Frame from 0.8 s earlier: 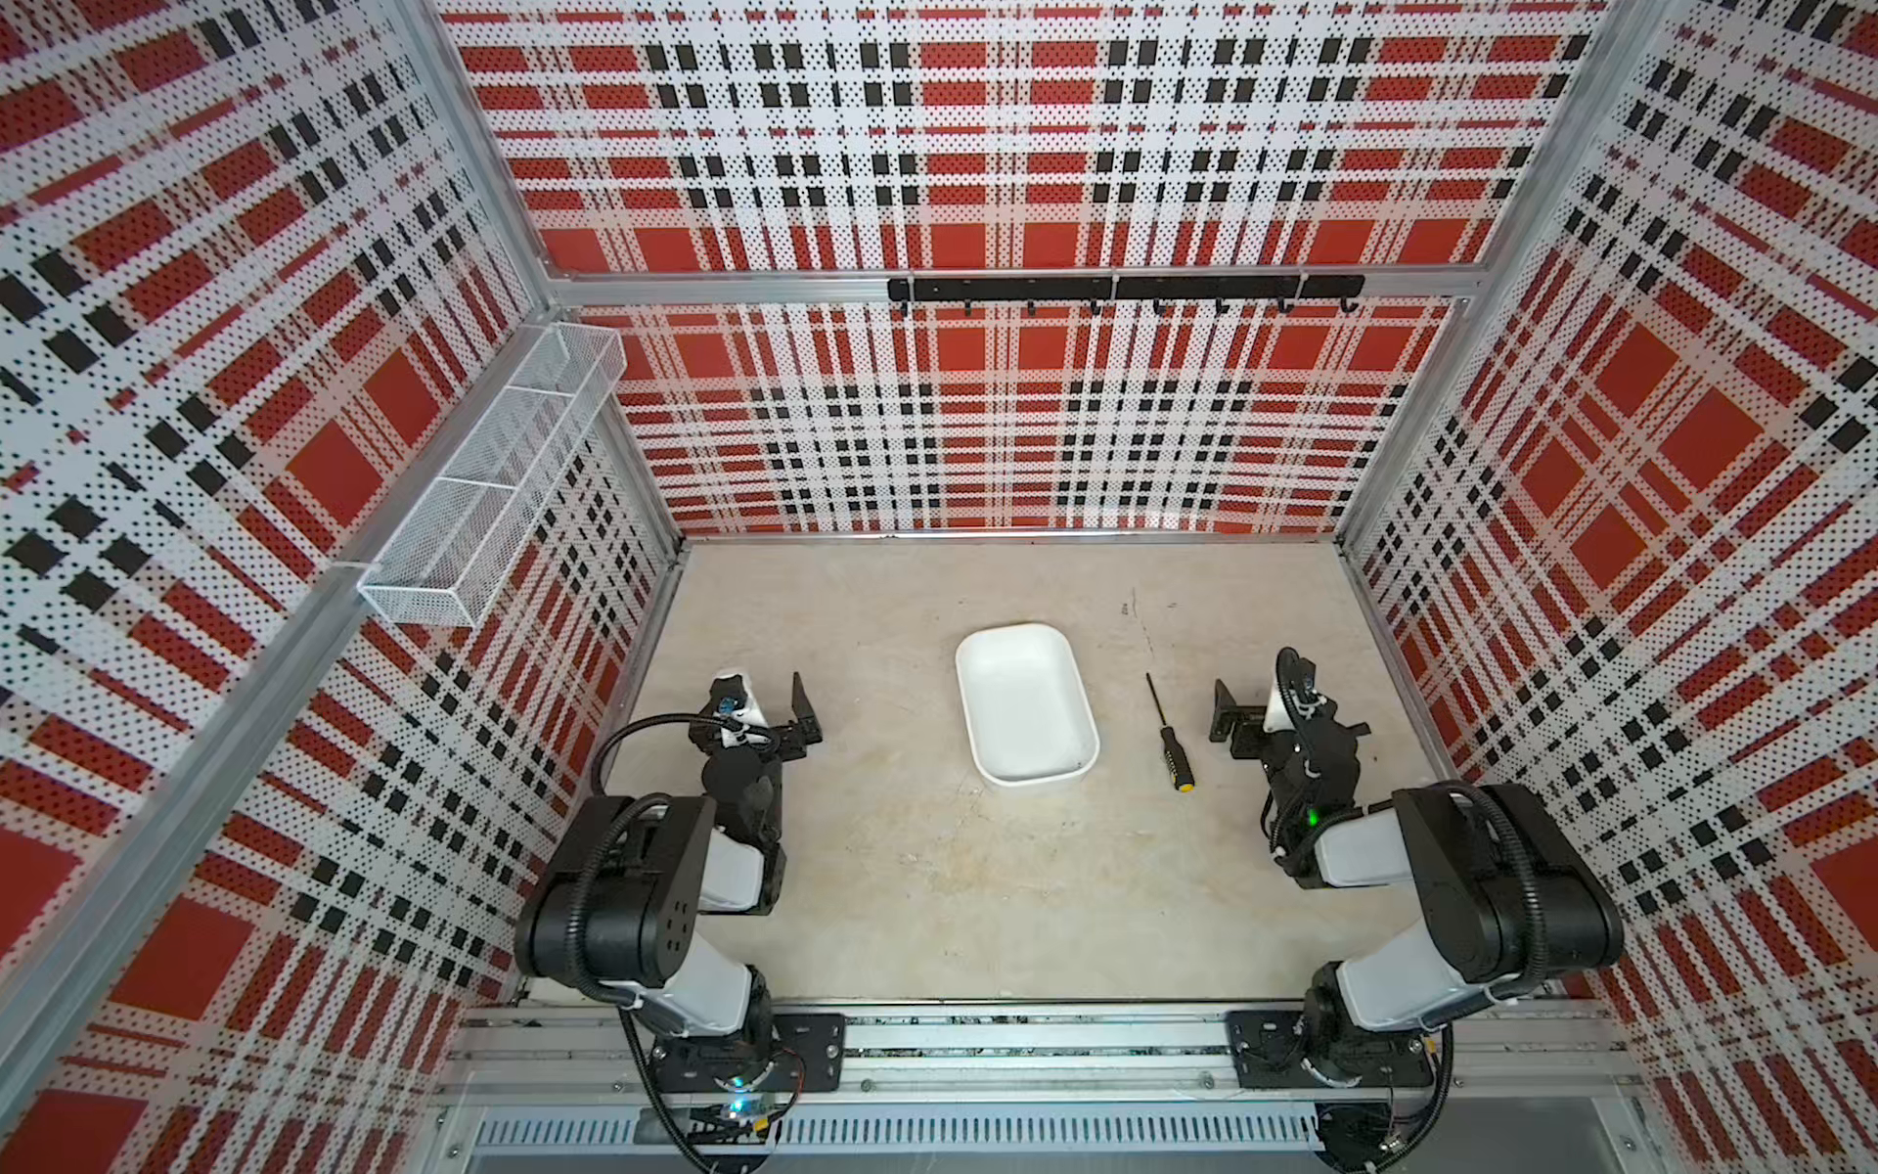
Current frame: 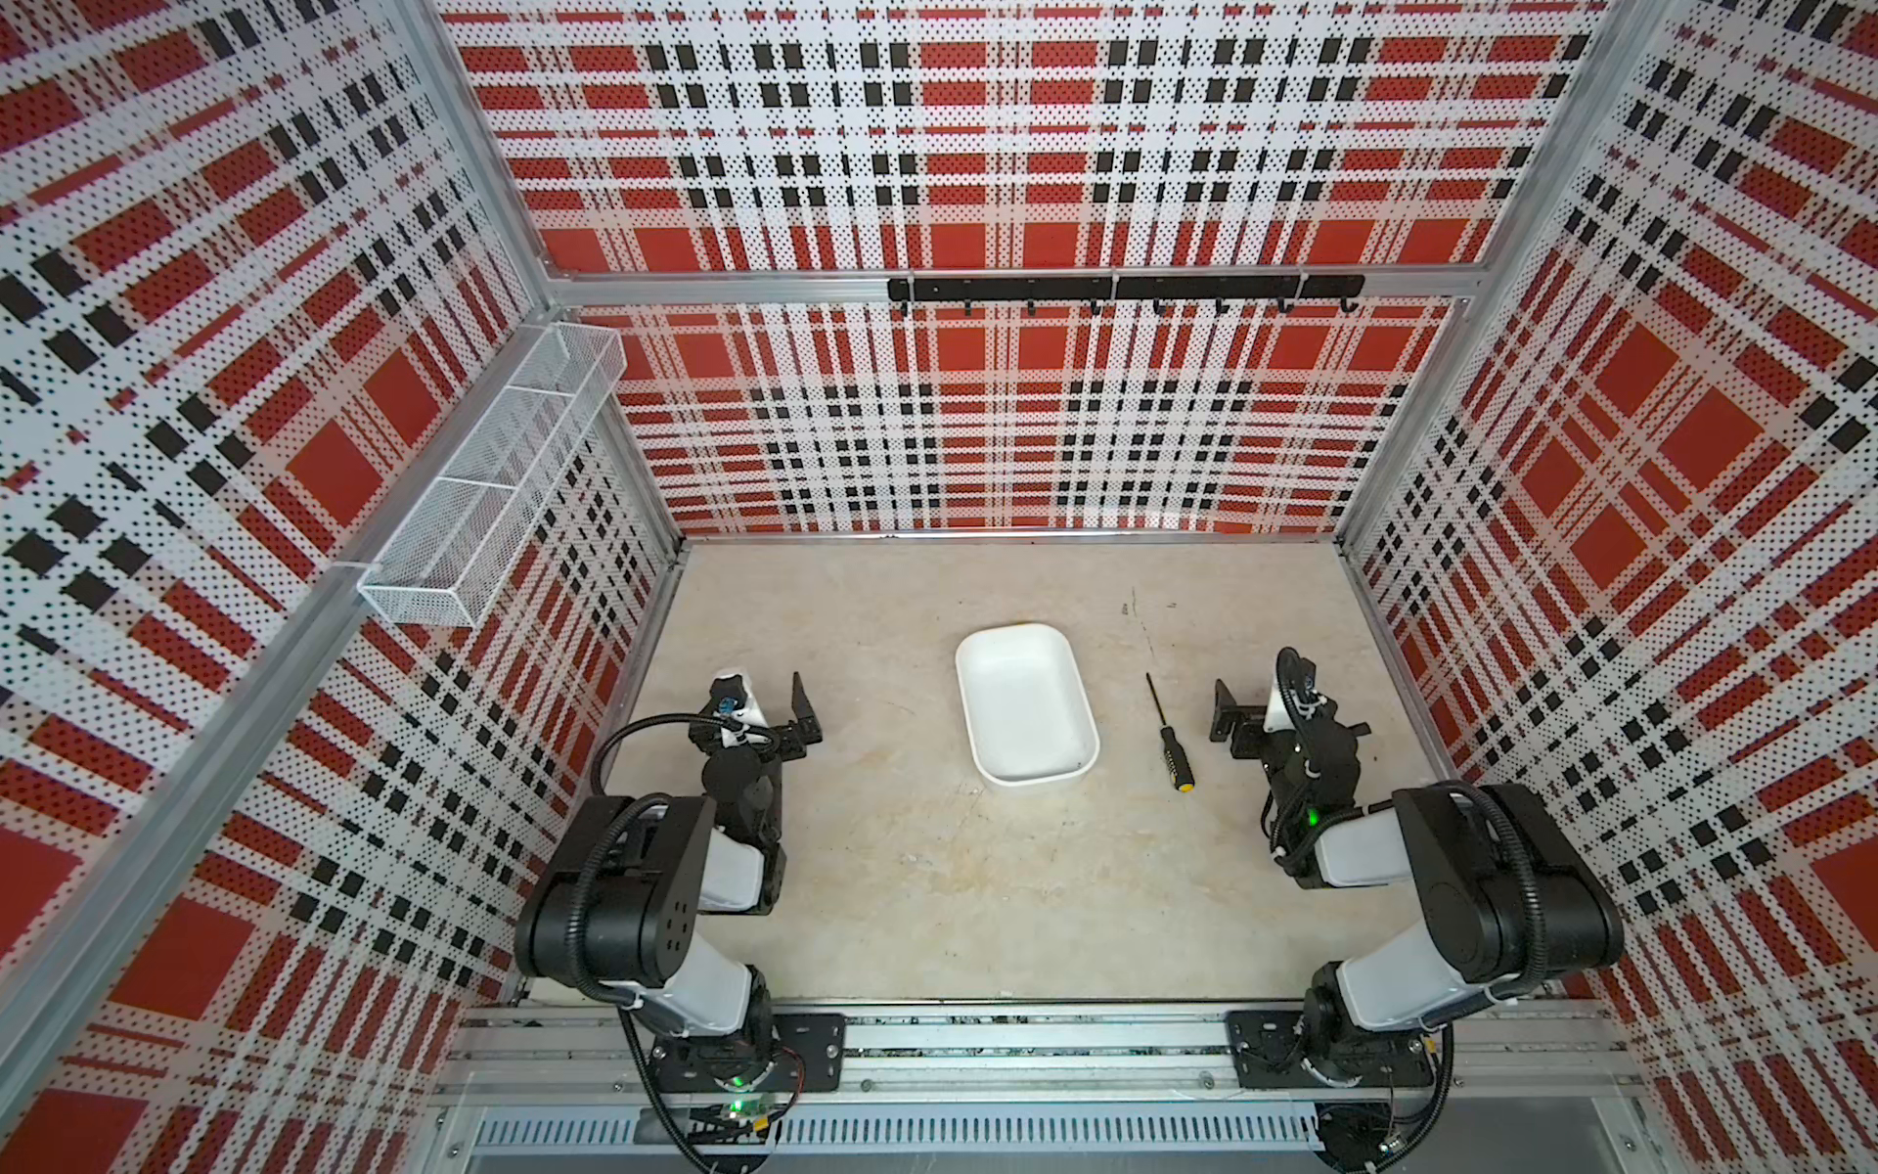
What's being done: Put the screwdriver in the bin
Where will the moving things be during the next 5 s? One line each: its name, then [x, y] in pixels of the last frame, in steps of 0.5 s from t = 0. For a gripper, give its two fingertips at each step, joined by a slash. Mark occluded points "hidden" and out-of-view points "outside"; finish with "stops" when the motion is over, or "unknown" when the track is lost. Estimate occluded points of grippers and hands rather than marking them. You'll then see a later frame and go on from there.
black and yellow screwdriver: [1171, 737] [1171, 737] [1171, 737] [1171, 737] [1171, 737] [1171, 737] [1168, 737] [1160, 715] [1063, 661] [1043, 693] [1039, 705]
left gripper: [795, 672]/[722, 678] [802, 648]/[727, 655] [829, 632]/[756, 638] [915, 655]/[855, 653] [951, 681]/[900, 677] [961, 691]/[911, 686] [962, 693]/[913, 687] [957, 698]/[910, 690] [943, 685]/[893, 676] stops
right gripper: [1218, 678]/[1291, 678] [1214, 649]/[1286, 645] [1195, 643]/[1261, 635] [1142, 713]/[1194, 698] [1140, 742]/[1190, 729] [1146, 753]/[1194, 741] [1159, 757]/[1185, 750] [1157, 738]/[1177, 732] [1060, 693]/[1083, 687] [1037, 723]/[1058, 717] [1031, 733]/[1053, 727]

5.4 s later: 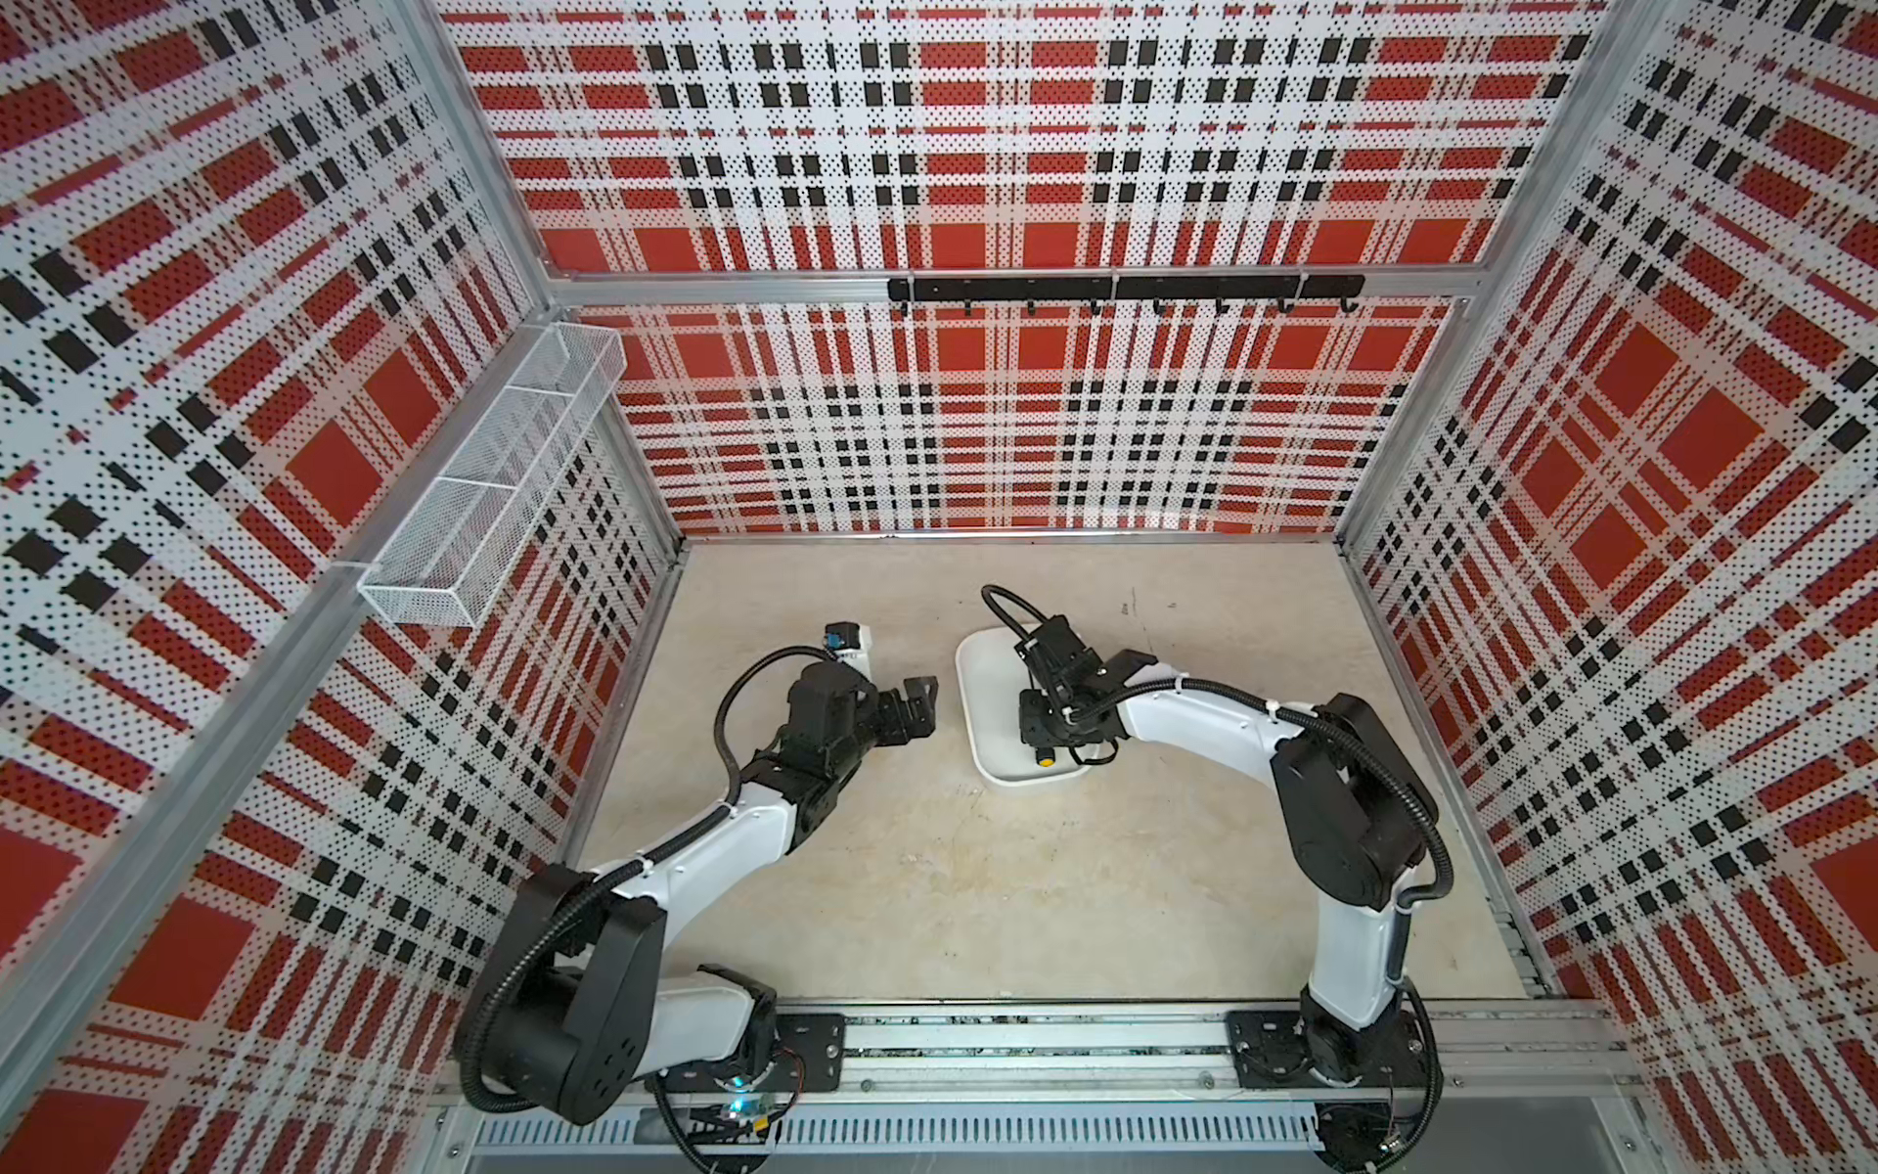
left gripper: [936, 684]/[886, 678] [938, 684]/[888, 678] [939, 684]/[889, 678] [939, 684]/[889, 678] [936, 681]/[885, 675] [916, 660]/[860, 655] [882, 626]/[815, 625] [835, 611]/[760, 616] [811, 645]/[737, 651] [802, 661]/[727, 666] [798, 663]/[722, 669]
right gripper: [1027, 740]/[1051, 734] [1024, 741]/[1051, 736] [1024, 743]/[1055, 737] [1027, 732]/[1059, 727] [1055, 709]/[1087, 704] [1179, 669]/[1211, 667] [1259, 664]/[1292, 664] [1244, 672]/[1279, 672] [1240, 680]/[1279, 680] [1234, 678]/[1281, 679] [1225, 673]/[1285, 675]

